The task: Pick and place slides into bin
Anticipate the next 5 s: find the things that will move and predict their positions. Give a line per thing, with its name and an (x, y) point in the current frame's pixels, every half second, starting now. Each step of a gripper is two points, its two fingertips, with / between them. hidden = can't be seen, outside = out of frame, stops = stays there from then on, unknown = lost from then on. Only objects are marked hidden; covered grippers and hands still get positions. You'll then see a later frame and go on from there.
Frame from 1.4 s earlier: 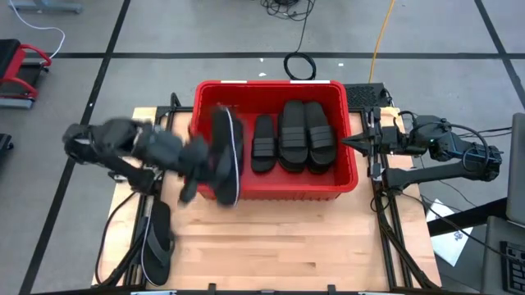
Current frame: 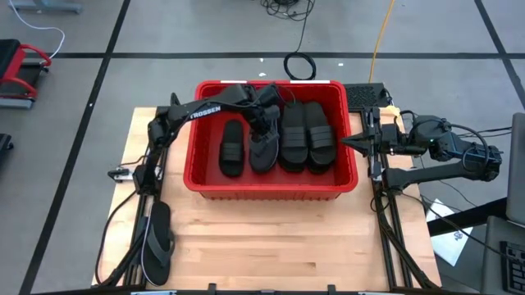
robot's left gripper: (270, 138)/(270, 138) (270, 138)/(270, 138) (270, 141)/(270, 142) (268, 140)/(272, 144) (277, 128)/(281, 136) (269, 119)/(272, 131) (212, 153)/(212, 154) (170, 212)/(170, 213) (176, 249)/(181, 262) (162, 255)/(173, 269) (175, 248)/(183, 261)

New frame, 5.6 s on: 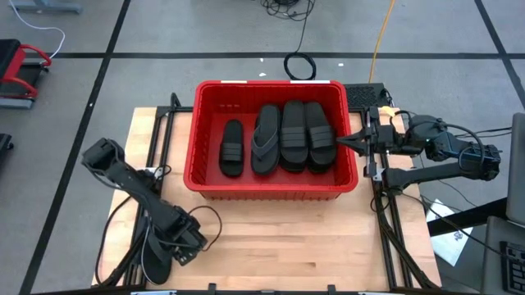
black flip-flop with grey straps: (157, 243) (177, 251) (194, 236) (209, 159) (220, 121) (235, 139) (235, 143) stops
robot's left gripper: (169, 244)/(177, 257) (172, 262)/(173, 264) (193, 259)/(193, 259) (207, 161)/(207, 161) (222, 130)/(222, 130) (238, 144)/(238, 144) (238, 146)/(238, 146) (236, 149)/(236, 150) (236, 149)/(236, 149) (238, 148)/(238, 155) (246, 134)/(247, 147)

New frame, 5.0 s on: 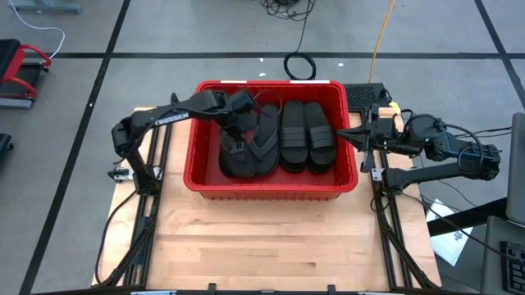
robot's left gripper: (246, 134)/(247, 147) (238, 146)/(236, 152) (224, 159)/(224, 159) (205, 156)/(205, 156) (198, 161)/(198, 161) (193, 164)/(193, 164) (191, 167)/(191, 167) stops
robot's right gripper: (338, 132)/(338, 132) (344, 132)/(344, 132) (337, 152)/(337, 152) (349, 150)/(349, 150) stops

